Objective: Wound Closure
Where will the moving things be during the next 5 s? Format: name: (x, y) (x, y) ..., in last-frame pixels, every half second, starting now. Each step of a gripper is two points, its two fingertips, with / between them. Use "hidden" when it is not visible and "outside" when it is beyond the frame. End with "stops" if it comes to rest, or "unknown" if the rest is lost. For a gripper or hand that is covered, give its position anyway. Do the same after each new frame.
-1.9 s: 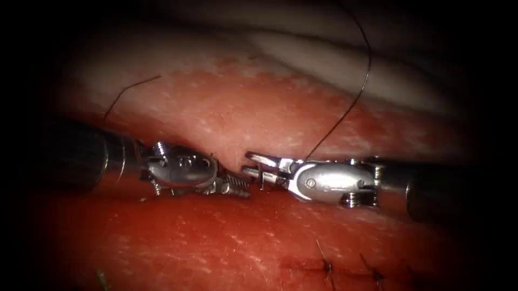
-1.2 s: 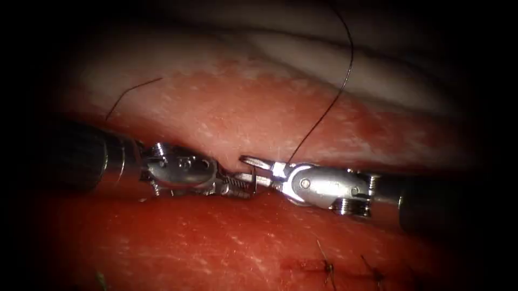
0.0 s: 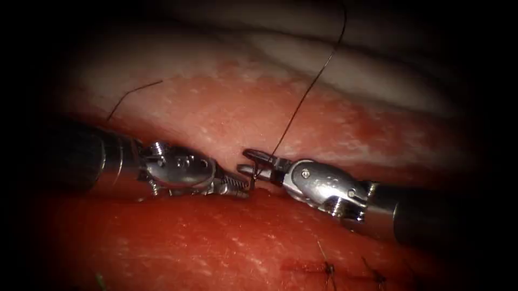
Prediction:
curved suture needle: (254, 178) (253, 178) (255, 188) (262, 186) (270, 176) (270, 165) (265, 159) (262, 155) (260, 150) (258, 149) (257, 155)
black suture thread: (313, 83) (306, 83) (318, 68) (333, 66) (356, 75) (354, 82) (342, 78) (330, 71) (314, 56) (293, 49) (284, 46)
left gripper: (248, 185)/(248, 196) (248, 185)/(248, 196) (250, 186)/(249, 196) (251, 185)/(251, 195) (253, 185)/(254, 198) (258, 184)/(258, 197) (260, 185)/(261, 197) (262, 186)/(262, 199) (259, 188)/(259, 204) stops
right gripper: (243, 152)/(237, 167) (244, 151)/(237, 166) (248, 184)/(246, 193) (251, 175)/(250, 187) (263, 156)/(260, 170) (265, 140)/(263, 154) (258, 130)/(257, 145) (255, 122)/(253, 136) (251, 114)/(249, 128) (246, 113)/(244, 126) (244, 123)/(243, 132)

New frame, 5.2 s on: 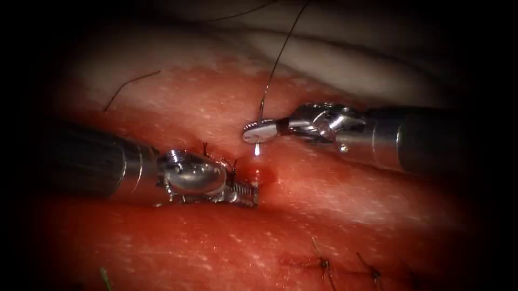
curved suture needle: (257, 158) (255, 162) (253, 165) (254, 160) (256, 155) (258, 151) (259, 150) (260, 149) (259, 144) (260, 157) (261, 165)
black suture thread: (283, 44) (308, 51) (328, 56) (326, 56) (325, 55) (323, 54) (320, 49) (317, 44) (304, 39) (293, 45) (291, 51)
left gripper: (256, 190)/(255, 205) (254, 192)/(254, 207) (251, 193)/(252, 207) (241, 186)/(242, 201) (232, 179)/(232, 196) (225, 174)/(224, 191) (226, 175)/(225, 192) (228, 177)/(227, 192) (229, 178)/(227, 193) (228, 178)/(227, 193) (239, 173)/(234, 196)
right gripper: (244, 129)/(244, 137) (247, 141)/(248, 147) (252, 149)/(253, 155) (263, 138)/(257, 151) (274, 127)/(261, 148) (281, 117)/(264, 142) (272, 111)/(261, 129) (263, 105)/(259, 115) (254, 100)/(253, 107) (252, 115)/(251, 122) (271, 126)/(271, 141)

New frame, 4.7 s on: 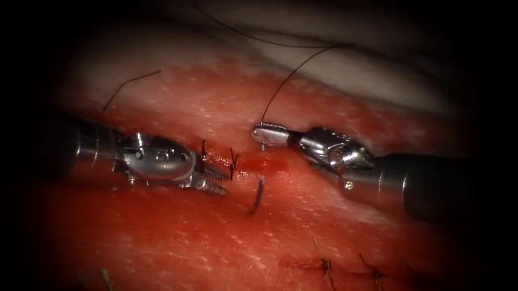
curved suture needle: (261, 167) (261, 163) (261, 164) (261, 164) (258, 167) (255, 171) (257, 160) (258, 142) (262, 142) (268, 149) (269, 152)
black suture thread: (291, 50) (291, 52) (288, 53) (287, 53) (284, 57) (281, 62) (273, 67) (266, 73) stops
left gripper: (227, 178)/(227, 193) (247, 170)/(239, 197) (261, 175)/(248, 206) (268, 177)/(256, 210) (265, 181)/(256, 207) (258, 186)/(254, 202) (253, 177)/(254, 193) (250, 163)/(253, 180) (258, 165)/(259, 181) (265, 171)/(265, 188) (267, 175)/(266, 191)
right gripper: (253, 127)/(252, 134) (282, 126)/(283, 145) (288, 129)/(290, 150) (289, 133)/(290, 154) (293, 139)/(292, 159) (298, 146)/(296, 164) (296, 150)/(295, 161) (295, 152)/(295, 150) (283, 149)/(287, 137) (264, 145)/(268, 132) (254, 147)/(256, 137)

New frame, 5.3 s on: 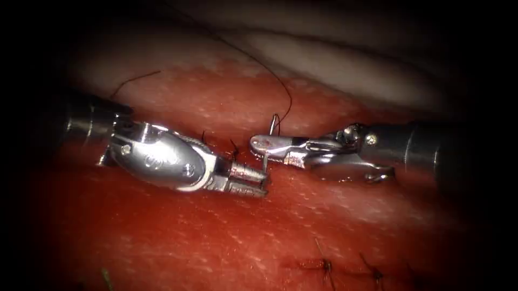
curved suture needle: (270, 154) (267, 152) (274, 160) (281, 156) (287, 148) (281, 141) (272, 134) (266, 133) (264, 142) (261, 147) (260, 147)
black suture thread: (267, 77) (266, 77) (257, 74) (258, 78) (262, 84) (274, 85) (287, 85) (299, 90) (307, 103) (310, 112) (308, 112)
left gripper: (267, 177)/(267, 193) (273, 177)/(266, 216) (247, 184)/(238, 217) (248, 178)/(241, 197) (258, 167)/(255, 174) (257, 168)/(254, 173) (254, 173)/(251, 178) (251, 177)/(248, 183) (250, 181)/(247, 186) (250, 188)/(247, 194) (251, 201)/(249, 207)
right gripper: (251, 150)/(251, 141) (252, 141)/(251, 136) (261, 127)/(259, 133) (270, 114)/(268, 124) (278, 103)/(276, 113) (274, 95)/(271, 105) (266, 87)/(262, 98) (259, 87)/(255, 98) (254, 97)/(250, 110) (251, 105)/(247, 118) (251, 106)/(247, 119)

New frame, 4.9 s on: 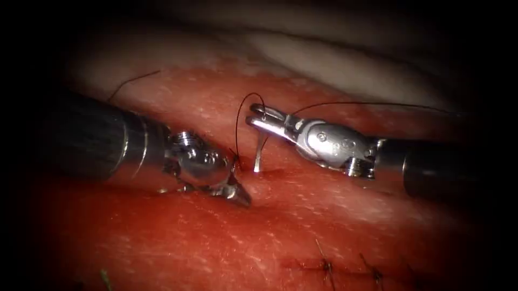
curved suture needle: (260, 147) (260, 147) (260, 145) (260, 150) (258, 147) (262, 148) (264, 150) (266, 151) (264, 154) (261, 160) (261, 169)
black suture thread: (308, 113) (308, 105) (305, 100) (299, 100) (295, 93) (298, 95) (299, 98) (299, 101) (299, 109) (299, 115) (296, 105)
left gripper: (251, 200)/(248, 206) (253, 207)/(250, 213) (248, 204)/(245, 210) (246, 202)/(244, 208) (246, 204)/(244, 209) (247, 205)/(244, 210) (248, 206)/(246, 212) (250, 207)/(247, 213) (250, 209)/(247, 215) (249, 210)/(246, 216) (243, 201)/(240, 207)
right gripper: (251, 107)/(247, 120) (251, 104)/(247, 117) (251, 101)/(247, 114) (249, 107)/(246, 120) (246, 107)/(244, 117) (252, 108)/(249, 118) (253, 110)/(251, 118) (255, 112)/(253, 119) (252, 120)/(250, 124) (244, 130)/(244, 133) (236, 135)/(239, 137)

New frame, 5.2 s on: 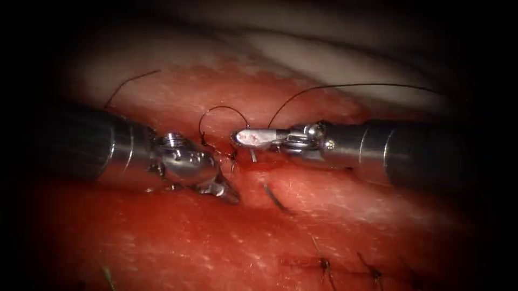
curved suture needle: (261, 173) (266, 171) (268, 167) (268, 168) (261, 174) (244, 161) (216, 121) (206, 99) (206, 103) (197, 103) (189, 102)
black suture thread: (295, 101) (299, 101) (299, 97) (308, 95) (310, 89) (304, 88) (291, 99) (291, 110) (288, 113) (278, 117) (269, 121)
left gripper: (240, 198)/(238, 204) (266, 186)/(263, 218) (280, 180)/(277, 218) (286, 185)/(284, 198) (274, 188)/(273, 198) (250, 174)/(249, 184) (218, 136)/(215, 152) (207, 119)/(205, 137) (206, 124)/(204, 143) (195, 124)/(194, 141) (185, 124)/(184, 140)
right gripper: (232, 137)/(236, 138) (244, 148)/(248, 167) (271, 150)/(275, 170) (296, 147)/(300, 167) (293, 151)/(296, 172) (289, 159)/(293, 185) (280, 162)/(280, 195) (267, 152)/(256, 186) (255, 160)/(243, 189) (237, 180)/(230, 200) (220, 201)/(217, 210)

